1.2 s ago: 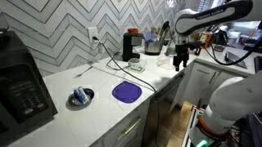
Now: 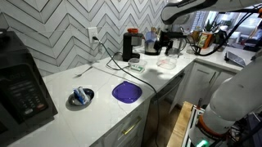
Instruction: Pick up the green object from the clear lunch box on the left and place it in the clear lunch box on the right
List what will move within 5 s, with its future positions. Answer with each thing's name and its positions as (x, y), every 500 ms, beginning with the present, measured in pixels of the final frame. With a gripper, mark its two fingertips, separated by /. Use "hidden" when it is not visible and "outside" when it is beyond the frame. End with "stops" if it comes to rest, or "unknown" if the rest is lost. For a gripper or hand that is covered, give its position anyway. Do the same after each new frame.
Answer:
green and white packet: (137, 68) (137, 68) (137, 68) (137, 68) (137, 68) (137, 68) (136, 67) (136, 67) (142, 60) (149, 53) (156, 46)
gripper: (166, 54)/(157, 55) (164, 54)/(155, 55) (150, 56)/(143, 58) (142, 60)/(137, 61) (139, 63)/(135, 63) (136, 66)/(133, 67) (135, 67)/(133, 67) (135, 66)/(135, 66) (136, 53)/(136, 53) (140, 41)/(140, 41) (155, 42)/(155, 42)

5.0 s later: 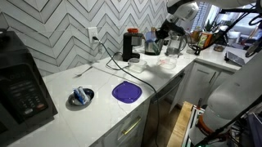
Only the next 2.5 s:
green and white packet: (156, 46) (163, 49) (171, 52) (175, 55) (173, 58) (171, 61)
gripper: (155, 42)/(155, 42) (159, 44)/(159, 44) (168, 44)/(168, 44) (176, 49)/(176, 49) (174, 53)/(174, 53) (172, 55)/(172, 55)

